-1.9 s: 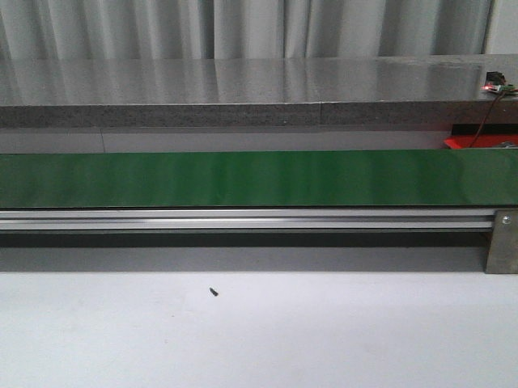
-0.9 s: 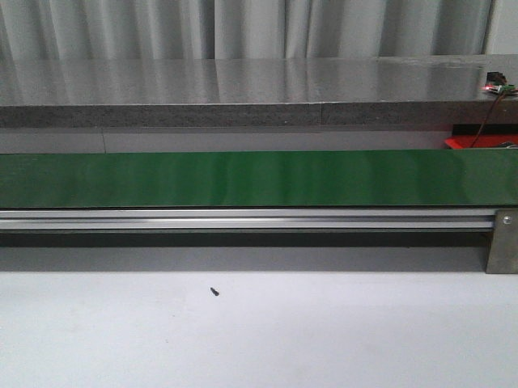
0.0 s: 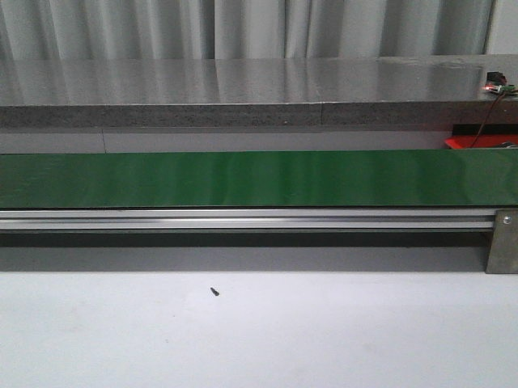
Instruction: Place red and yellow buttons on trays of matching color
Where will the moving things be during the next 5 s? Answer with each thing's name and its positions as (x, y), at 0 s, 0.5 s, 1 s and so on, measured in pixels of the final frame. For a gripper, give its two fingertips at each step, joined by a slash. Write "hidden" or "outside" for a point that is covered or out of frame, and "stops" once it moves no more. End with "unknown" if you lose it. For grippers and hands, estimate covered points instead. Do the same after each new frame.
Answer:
red push button: hidden hidden hidden hidden hidden (4, 163) (8, 158) (19, 157) (30, 156) (48, 156) (65, 156)

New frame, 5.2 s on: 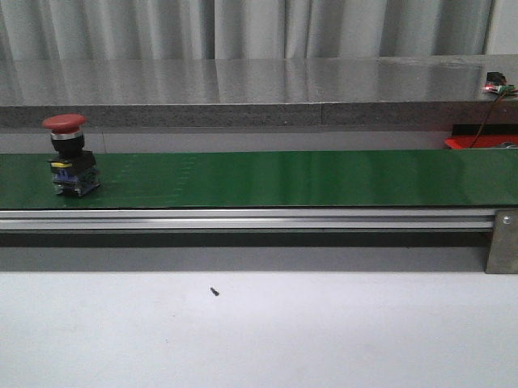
red push button: (71, 156) (89, 156) (108, 155) (124, 155) (140, 155) (156, 154) (171, 154) (189, 154) (205, 154) (222, 154) (242, 147)
yellow push button: hidden hidden hidden hidden hidden (2, 165) (5, 154) (15, 152) (27, 151) (42, 151) (58, 151)
robot's right gripper: outside outside outside outside outside outside outside (346, 61)/(395, 55) (268, 98)/(305, 92) (239, 147)/(271, 134) (233, 135)/(255, 126)

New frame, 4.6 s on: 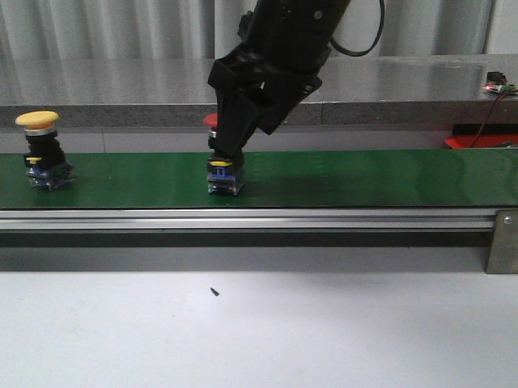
red push button: (225, 154) (247, 145) (315, 119) (452, 92) hidden hidden hidden hidden hidden hidden hidden
yellow push button: (44, 151) (62, 151) (79, 150) (94, 150) (109, 150) (125, 150) (142, 150) (158, 150) (172, 150) (189, 150) (208, 150)
robot's right gripper: (235, 146)/(266, 133) (232, 134)/(255, 125) (298, 83)/(321, 79) (461, 69)/(486, 67) outside outside outside outside (473, 100)/(503, 96) (358, 119)/(385, 112) (271, 113)/(300, 104)

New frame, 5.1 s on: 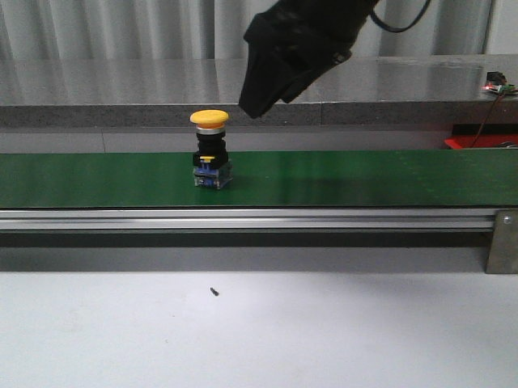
yellow push button: (211, 150) (229, 150) (244, 150) (268, 150) (391, 128) hidden hidden hidden hidden hidden hidden
robot's right gripper: (255, 110)/(284, 102) (233, 141)/(261, 133) (232, 154)/(255, 148) (242, 152)/(263, 147) (369, 121)/(392, 119) outside outside outside outside outside outside

